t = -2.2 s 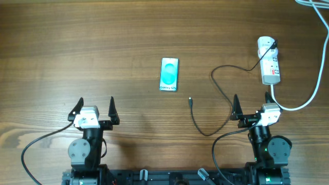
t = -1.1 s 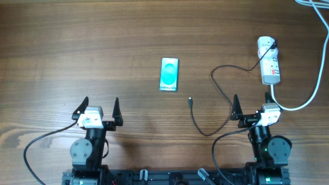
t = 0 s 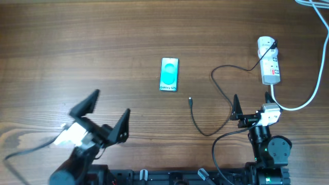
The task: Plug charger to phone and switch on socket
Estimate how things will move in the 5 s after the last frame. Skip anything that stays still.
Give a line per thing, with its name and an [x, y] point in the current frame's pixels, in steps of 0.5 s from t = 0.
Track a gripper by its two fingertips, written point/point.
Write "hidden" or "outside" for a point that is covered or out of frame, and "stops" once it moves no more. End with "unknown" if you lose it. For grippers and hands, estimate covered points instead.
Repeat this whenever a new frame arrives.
robot's left gripper: [100, 90]/[128, 107] [99, 73]/[125, 72] [137, 73]/[165, 71] [153, 75]/[176, 74] [159, 75]/[181, 74] [159, 74]/[181, 74] [158, 74]/[180, 75] [160, 76]/[183, 77] [157, 75]/[180, 76] [159, 75]/[181, 76] [162, 76]/[177, 77]

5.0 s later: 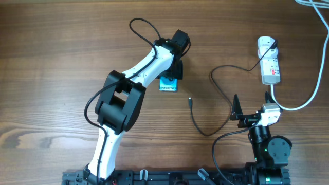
blue-screen Galaxy phone: [169, 75] [177, 65] [178, 50] [170, 44] [167, 42] [165, 41] [164, 40] [165, 41] stops
robot's left gripper: [162, 76]/[177, 77] [170, 68]/[186, 66] [177, 58]/[181, 43] [173, 55]/[177, 36] [165, 51]/[168, 31] [162, 49]/[165, 29] [162, 49]/[165, 29] [165, 51]/[168, 30] stops

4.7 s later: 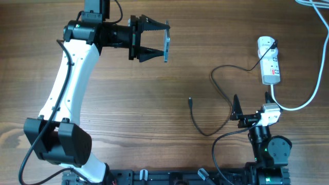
robot's right gripper: [236, 95]/[265, 93] [236, 95]/[265, 93] [236, 95]/[265, 93] [230, 109]/[233, 96] [217, 89]/[231, 83] [175, 85]/[206, 76] [157, 56]/[193, 50] [155, 44]/[176, 43] [158, 41]/[172, 41] [158, 38]/[174, 38] [165, 37]/[168, 37]

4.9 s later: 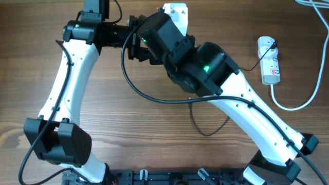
blue-screen Galaxy phone: hidden hidden [167, 42] [166, 41] [166, 41] [164, 40] [145, 49] [126, 58] [122, 62] stops
robot's left gripper: [164, 51]/[168, 30] [163, 56]/[168, 24] [164, 49]/[167, 31] [165, 45]/[166, 36] [165, 41]/[165, 39] [163, 40]/[163, 40] [143, 47]/[143, 46] [122, 57]/[122, 56] [120, 61]/[120, 61] stops
robot's right gripper: [163, 38]/[168, 38] [165, 37]/[166, 38] [174, 40]/[174, 41] [173, 40]/[173, 42] [172, 41]/[172, 42] [196, 29]/[226, 47] [210, 66]/[241, 65] [191, 107]/[210, 105] [188, 104]/[200, 103] [190, 107]/[199, 106] [190, 107]/[195, 107]

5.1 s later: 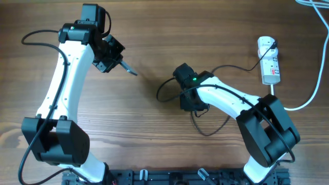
blue-screen Galaxy phone: [122, 62] [122, 62] [122, 62] [148, 51] [174, 50] stops
black charging cable: [222, 92] [222, 92] [222, 92] [218, 94] [214, 94] [212, 91] stops
robot's left gripper: [120, 61]/[120, 61] [120, 61]/[120, 61] [120, 61]/[120, 61] [137, 47]/[137, 47] [173, 51]/[174, 51] stops
robot's right gripper: [190, 107]/[195, 107] [191, 107]/[194, 107] [192, 107]/[193, 107] [185, 103]/[185, 103] [173, 102]/[173, 102] [173, 92]/[174, 92] [175, 90]/[175, 90] stops

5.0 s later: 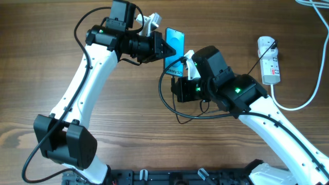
blue-screen Galaxy phone: [174, 52] [176, 53] [176, 52] [176, 52] [176, 55] [177, 58] [178, 62] [185, 60] [186, 47] [181, 43] [172, 45]
black charging cable: [211, 89] [211, 89] [211, 89] [211, 89] [211, 90] [211, 92] [211, 94] [211, 93] [214, 87] [208, 81] [209, 82]
robot's left gripper: [174, 53]/[174, 53] [176, 54]/[176, 54] [176, 54]/[176, 54] [176, 54]/[176, 54] [176, 54]/[176, 54] [175, 54]/[175, 54] [178, 63]/[178, 63] [183, 64]/[183, 64] [187, 47]/[187, 47] [181, 43]/[181, 43] [174, 42]/[174, 42]
robot's right gripper: [173, 88]/[174, 88] [174, 89]/[174, 89] [174, 88]/[175, 88] [175, 88]/[175, 88] [174, 87]/[174, 87] [174, 85]/[174, 85] [175, 72]/[179, 72] [205, 71]/[229, 78] [226, 78]/[250, 90] [216, 86]/[239, 90] [205, 89]/[220, 89]

